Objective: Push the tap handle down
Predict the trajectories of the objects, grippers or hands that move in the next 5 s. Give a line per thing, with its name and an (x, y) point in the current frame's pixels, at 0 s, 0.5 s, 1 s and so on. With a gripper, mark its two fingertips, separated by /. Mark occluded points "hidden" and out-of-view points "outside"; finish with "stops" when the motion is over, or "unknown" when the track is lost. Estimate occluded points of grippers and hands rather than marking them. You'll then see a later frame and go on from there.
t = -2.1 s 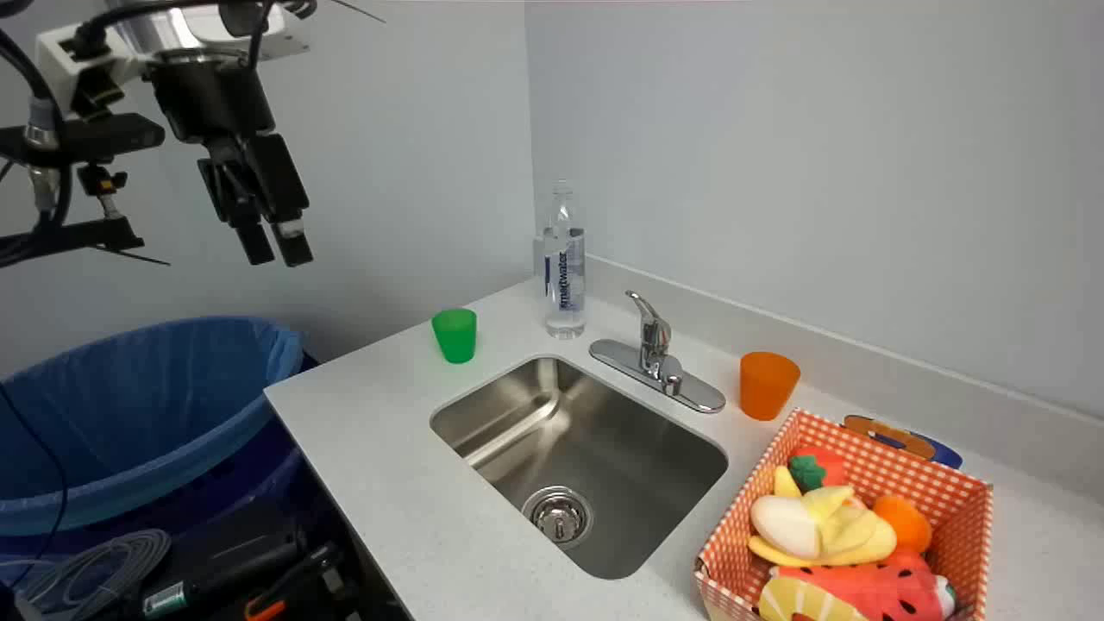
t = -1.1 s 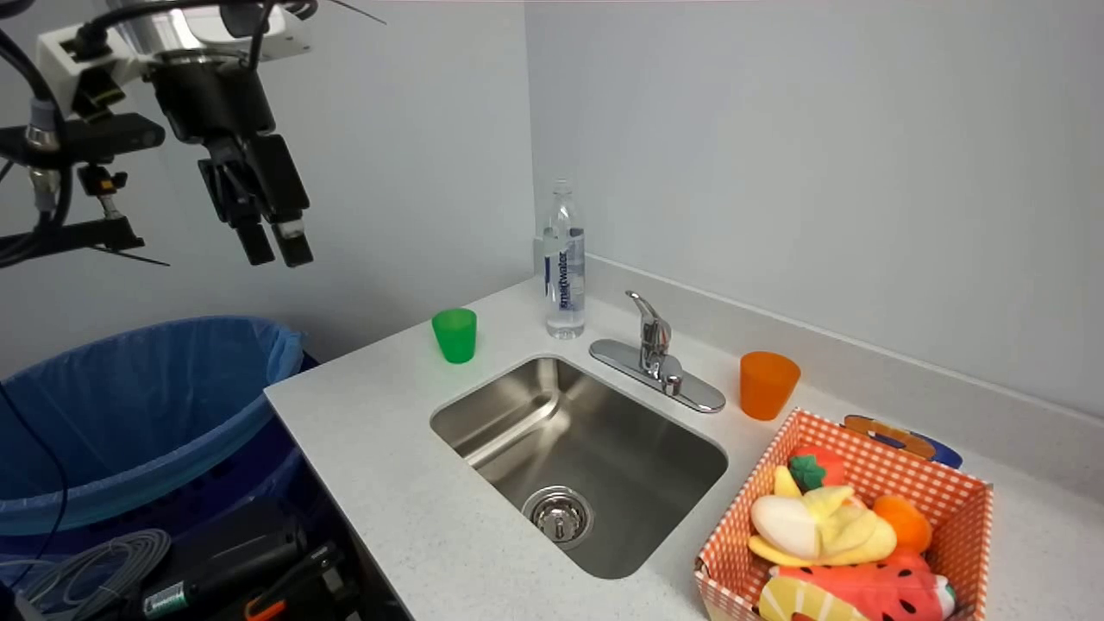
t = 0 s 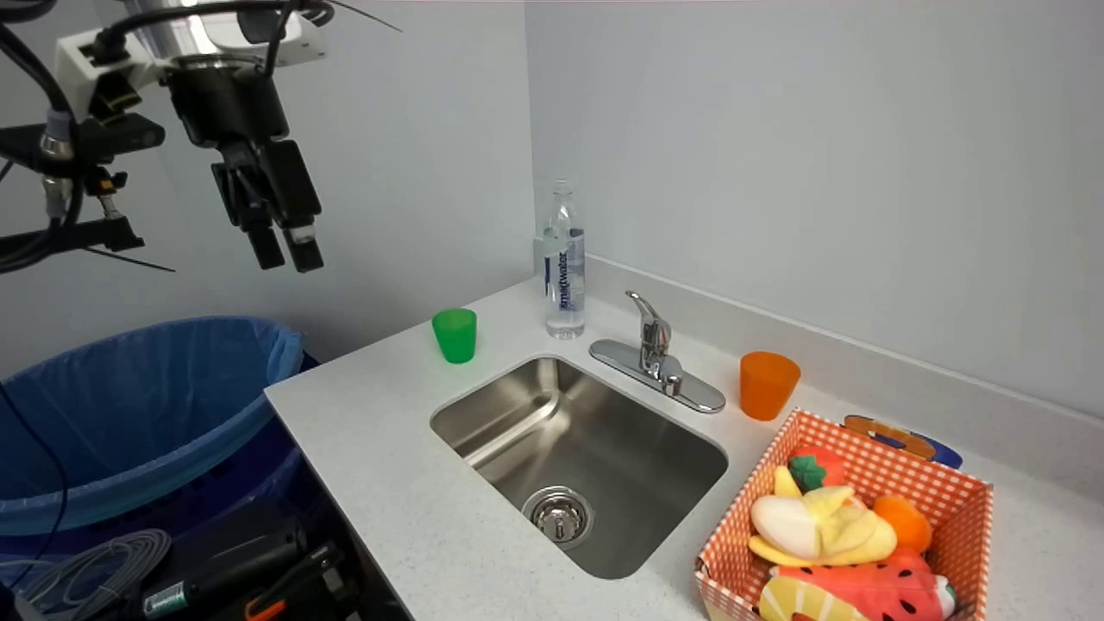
gripper: (312, 267)/(277, 265) (382, 268)/(347, 264) (463, 251)/(423, 246) (517, 245)/(481, 239) (551, 247)/(519, 239) (551, 245)/(520, 237) (552, 247)/(521, 238) (575, 252)/(545, 241) (613, 265)/(581, 253) (671, 266)/(632, 254) (690, 264)/(651, 253)

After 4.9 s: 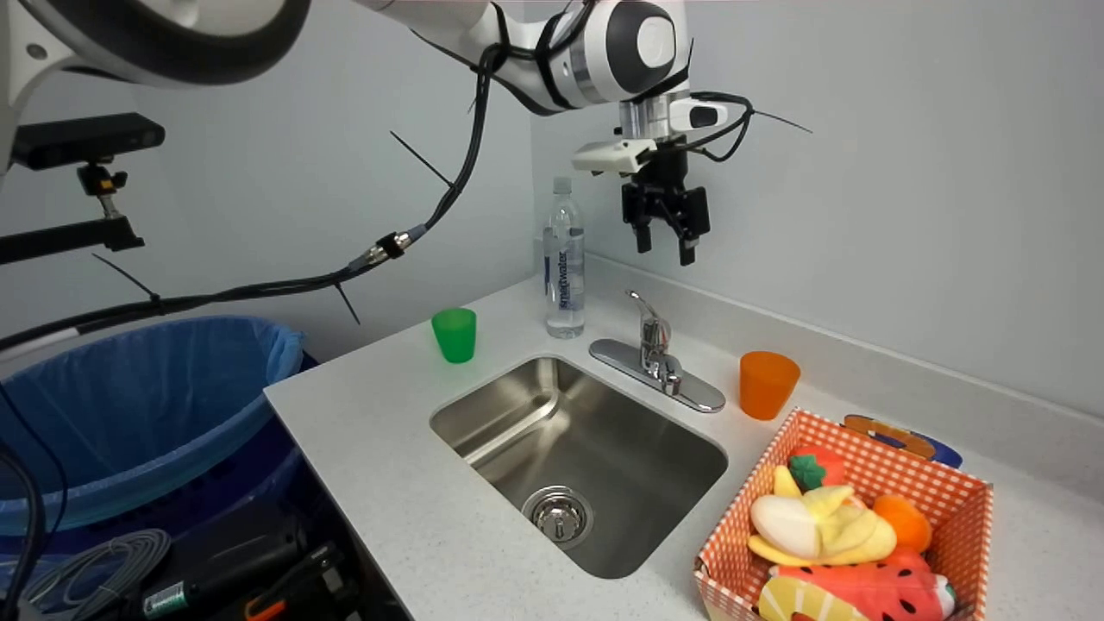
gripper: (688, 265)/(648, 253) (684, 267)/(660, 260) (662, 284)/(661, 284) (645, 304)/(641, 302) (644, 299)/(621, 291) (652, 295)/(631, 287) (651, 294)/(648, 293) (653, 305)/(653, 305) (638, 326)/(638, 326) (634, 332)/(634, 332) (639, 302)/(639, 302)

